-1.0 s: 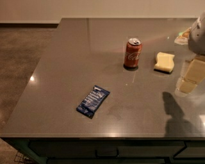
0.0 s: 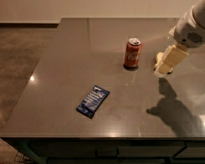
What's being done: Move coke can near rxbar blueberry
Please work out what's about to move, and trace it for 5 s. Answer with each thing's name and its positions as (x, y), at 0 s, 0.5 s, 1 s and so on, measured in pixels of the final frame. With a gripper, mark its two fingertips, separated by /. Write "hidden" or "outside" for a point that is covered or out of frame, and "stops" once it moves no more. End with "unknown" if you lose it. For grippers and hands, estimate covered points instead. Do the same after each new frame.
red coke can: (133, 53) (133, 53) (133, 53) (133, 53) (133, 53) (133, 51) (133, 52) (131, 56) (127, 63) (123, 72) (121, 76)
robot gripper: (158, 75)/(170, 33) (146, 63)/(166, 32) (138, 58)/(160, 32) (130, 57)/(151, 34) (126, 55)/(145, 37) (128, 52)/(138, 42) (128, 53)/(134, 44) (128, 58)/(132, 45) (125, 66)/(127, 50) (121, 76)/(122, 58) (119, 80)/(120, 62)

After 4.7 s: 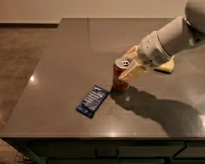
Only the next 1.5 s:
red coke can: (122, 75) (121, 77) (120, 79) (119, 80)
robot gripper: (120, 79)/(120, 61) (119, 81)/(119, 63) (118, 83)/(118, 65) (118, 85)/(117, 66)

